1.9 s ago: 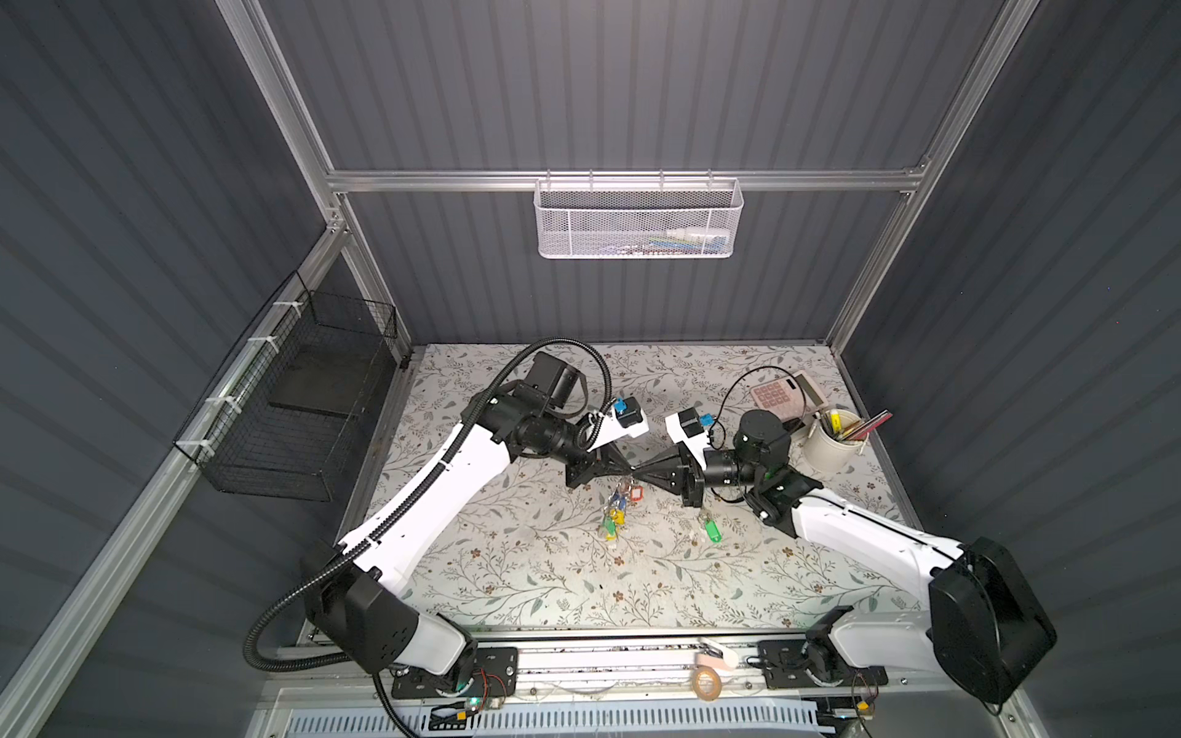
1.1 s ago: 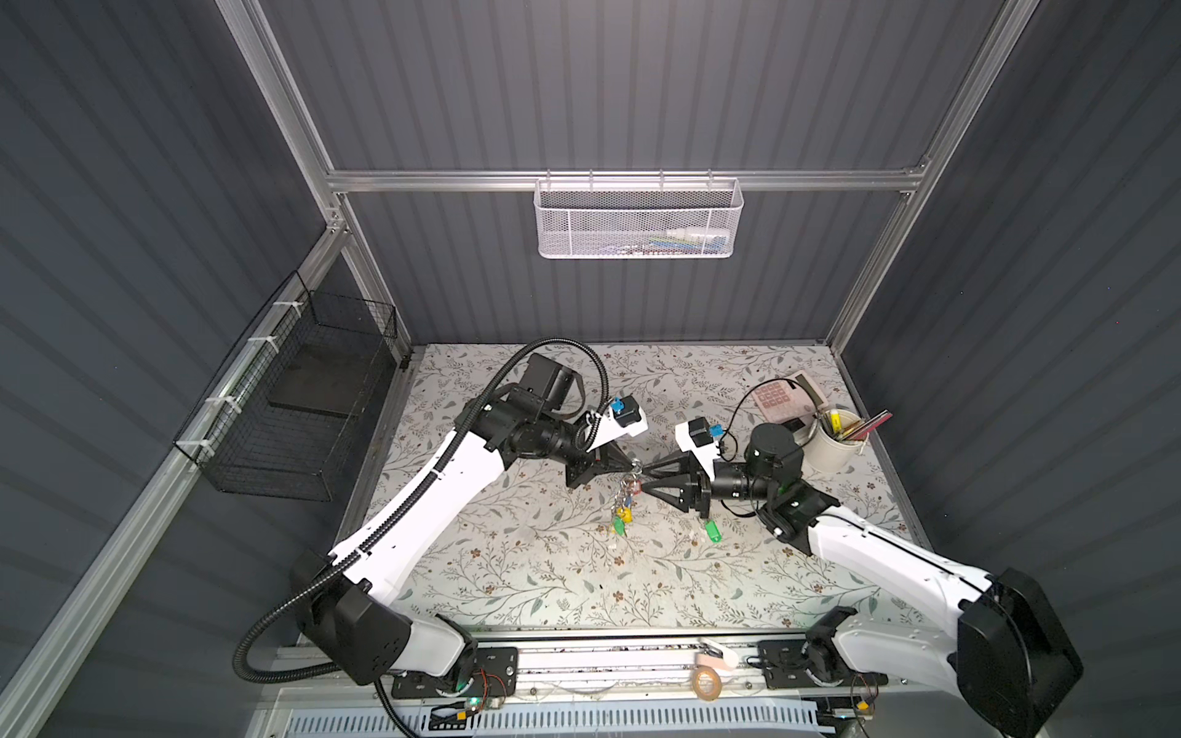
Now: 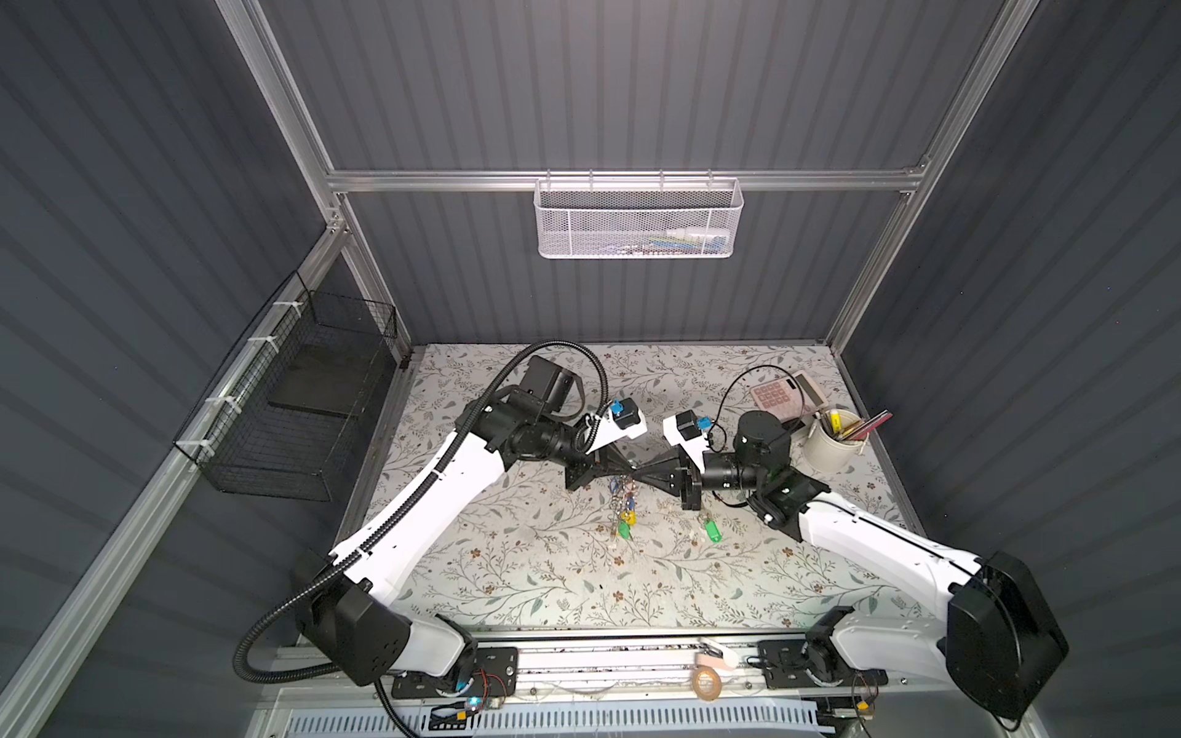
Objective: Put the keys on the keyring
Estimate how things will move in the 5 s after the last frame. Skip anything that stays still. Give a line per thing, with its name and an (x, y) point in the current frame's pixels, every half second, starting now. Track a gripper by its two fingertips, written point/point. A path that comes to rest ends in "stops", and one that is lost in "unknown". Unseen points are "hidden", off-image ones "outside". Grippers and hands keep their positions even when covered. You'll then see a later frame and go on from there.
large metal keyring with tagged keys: (622, 500) (626, 498) (624, 493) (624, 486) (624, 482) (622, 480) (615, 481) (609, 481) stops
robot's left gripper: (631, 472)/(631, 472) (632, 465)/(634, 476) (600, 441)/(611, 465) (612, 477)/(622, 500) (618, 480)/(624, 488) (618, 476)/(619, 478) (610, 479)/(611, 481) (602, 473)/(604, 475) stops
robot's right gripper: (632, 474)/(632, 474) (632, 472)/(632, 472) (632, 466)/(632, 466) (629, 459)/(629, 458) (627, 457)/(627, 456) (626, 453)/(626, 453) (620, 456)/(620, 455) (619, 455)/(619, 455) (619, 453)/(619, 453) (616, 452)/(616, 452) (609, 453)/(609, 452)

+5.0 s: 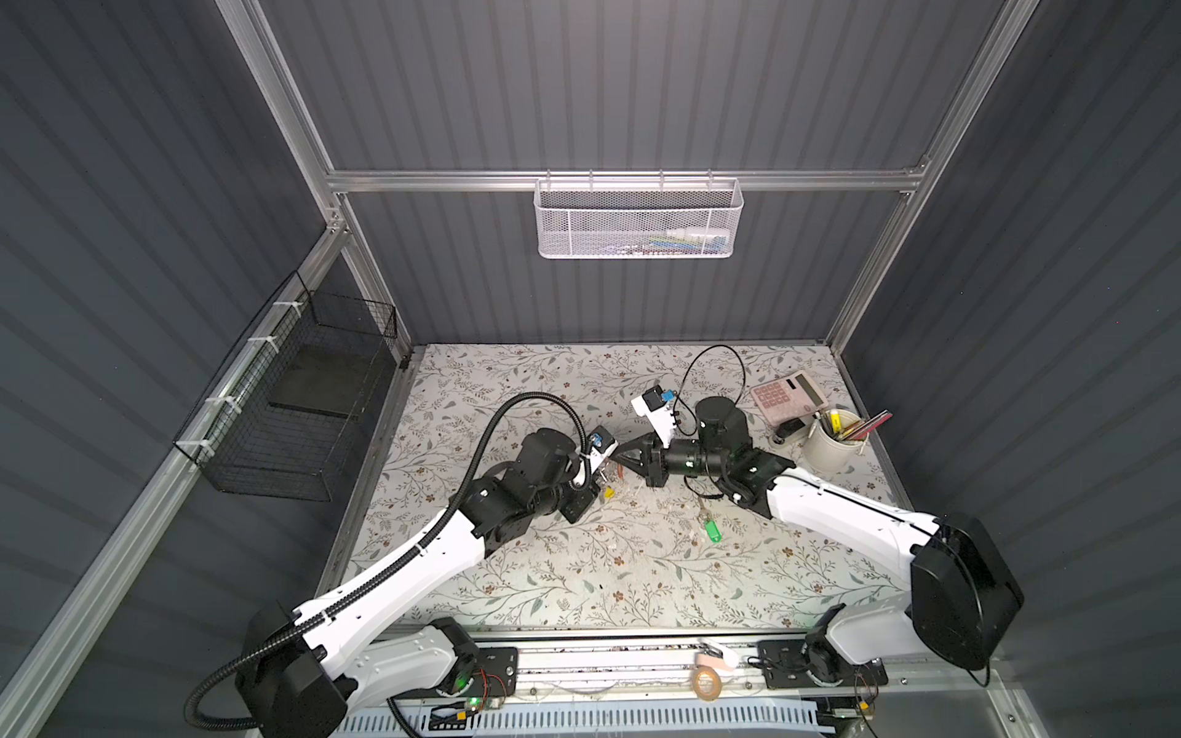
large metal keyring with tagged keys: (605, 480) (602, 481) (600, 483) (596, 485) (595, 489) (601, 491) (619, 492) (632, 482) stops
robot's left gripper: (597, 476)/(599, 478) (596, 483)/(598, 485) (594, 487)/(596, 488) (593, 485)/(595, 486) (607, 479)/(622, 497) (567, 426)/(588, 442) (579, 417)/(588, 427) (614, 445)/(619, 454) (623, 444)/(627, 451) (627, 447)/(631, 459) (630, 450)/(633, 460)
robot's right gripper: (609, 453)/(609, 452) (609, 456)/(610, 456) (606, 460)/(607, 460) (603, 458)/(603, 458) (609, 454)/(610, 454) (618, 451)/(618, 451) (625, 459)/(625, 459) (636, 452)/(636, 452) stops

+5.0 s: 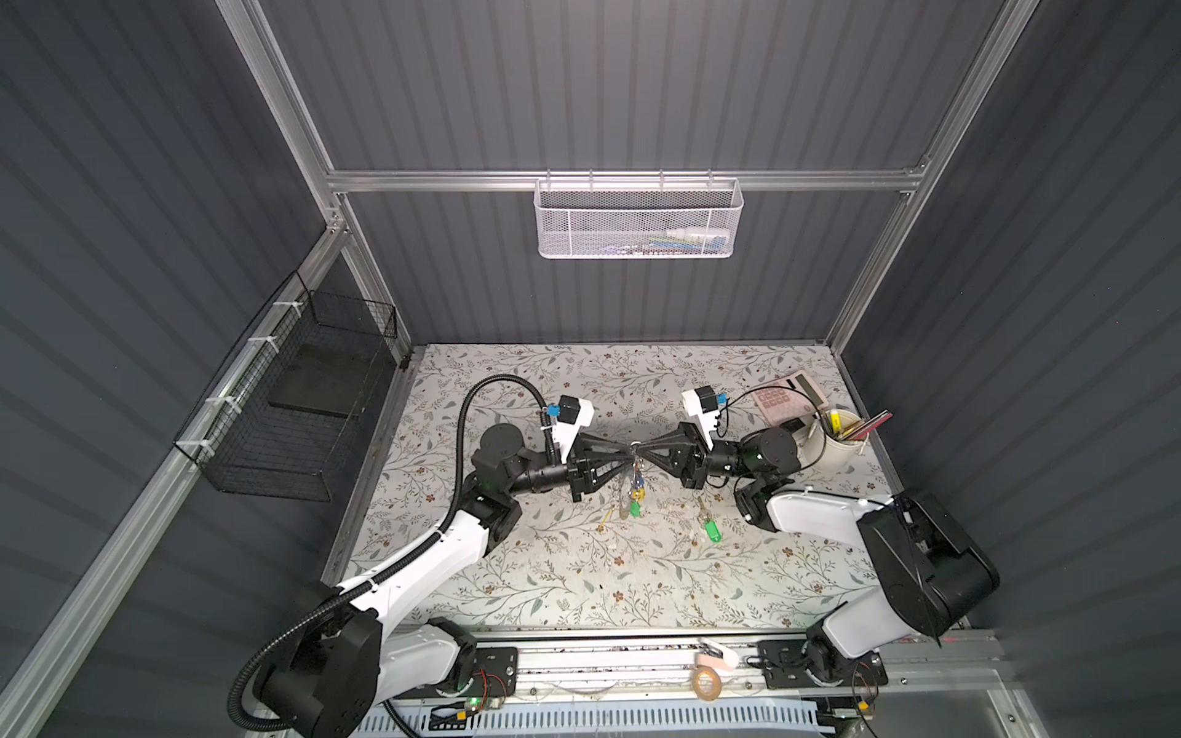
large metal keyring with tagged keys: (631, 482) (628, 484) (627, 482) (620, 470) (607, 462) (594, 467) (590, 473) (592, 474) (594, 472) (603, 463) (619, 459)
robot's left gripper: (630, 450)/(633, 460) (632, 453)/(633, 455) (628, 452)/(628, 452) (614, 432)/(614, 432) (602, 427)/(602, 427) (600, 425)/(600, 425) (599, 427)/(599, 427) (600, 429)/(600, 429) (601, 432)/(601, 432) (608, 431)/(608, 431) (617, 432)/(617, 432)
robot's right gripper: (636, 454)/(636, 453) (633, 457)/(633, 457) (635, 456)/(632, 447) (648, 435)/(652, 426) (623, 462)/(632, 450) (615, 459)/(623, 451) (616, 453)/(616, 452) (617, 457)/(618, 456) (619, 456)/(620, 455) (624, 455)/(625, 453) (640, 465)/(657, 453)

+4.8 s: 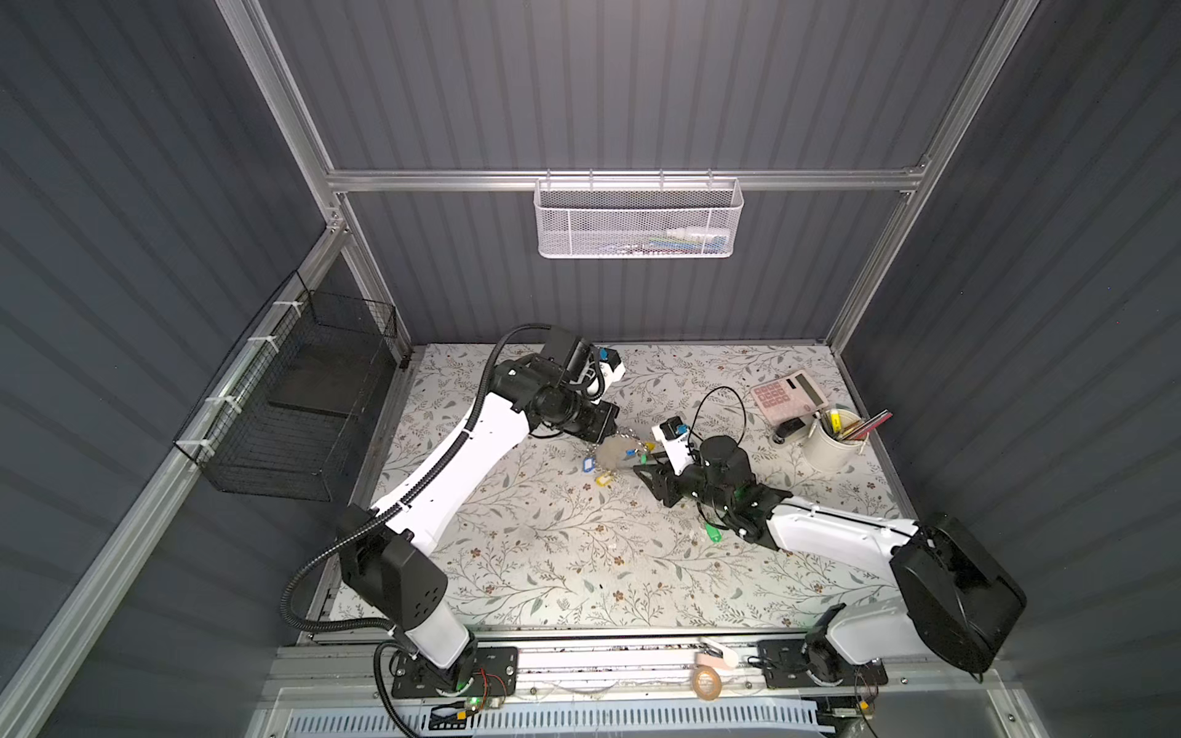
large metal keyring with tagged keys: (616, 456) (625, 466) (633, 477) (627, 495) (627, 508) (626, 506) (625, 507) (622, 509) stops
robot's left gripper: (615, 432)/(615, 432) (620, 441)/(620, 441) (621, 447)/(621, 447) (623, 475)/(623, 475) (627, 489)/(627, 489) (620, 483)/(620, 483) stops
robot's right gripper: (634, 466)/(647, 454) (670, 443)/(688, 437) (679, 437)/(696, 431) (665, 442)/(675, 433) (645, 470)/(651, 458) (635, 483)/(637, 471) (636, 469)/(639, 461) (625, 481)/(629, 472) stops

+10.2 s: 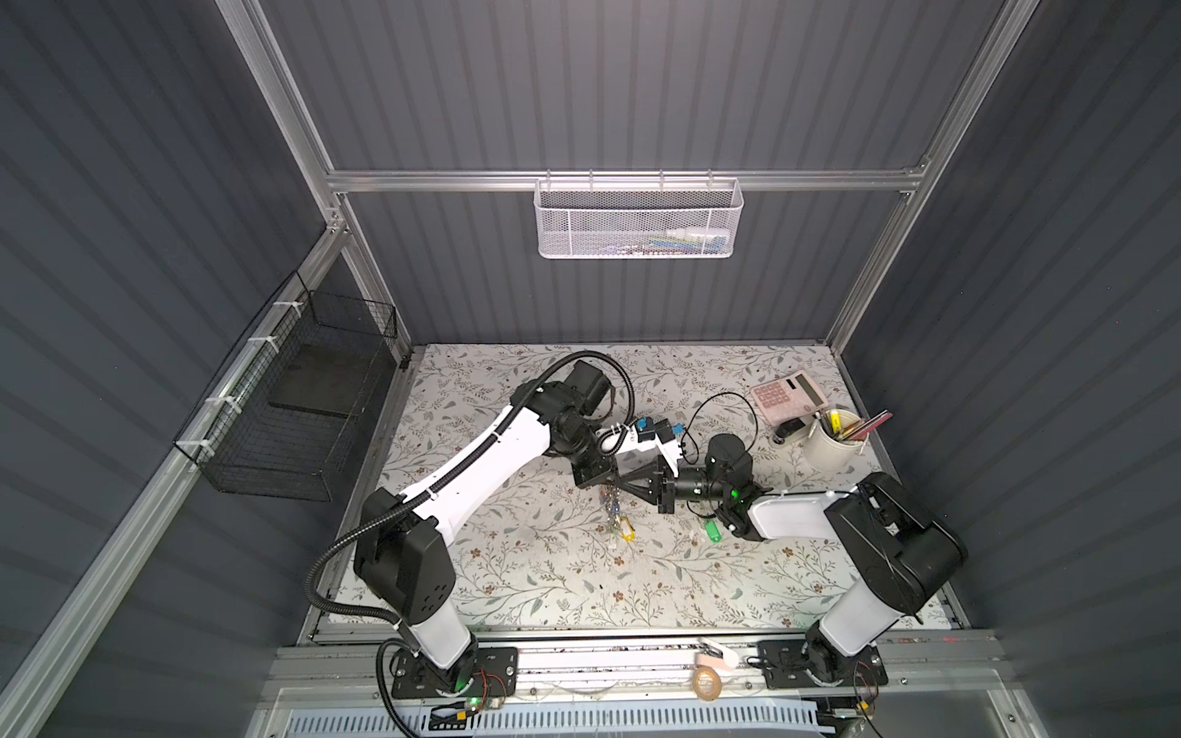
robot's left gripper: (614, 474)/(616, 482) (612, 457)/(615, 466) (590, 444)/(597, 452) (591, 469)/(600, 474) (597, 466)/(604, 473) (602, 468)/(608, 474) (610, 475)/(613, 480) (611, 476)/(613, 478) (612, 479)/(612, 480) (611, 472)/(611, 472) (621, 475)/(621, 475)

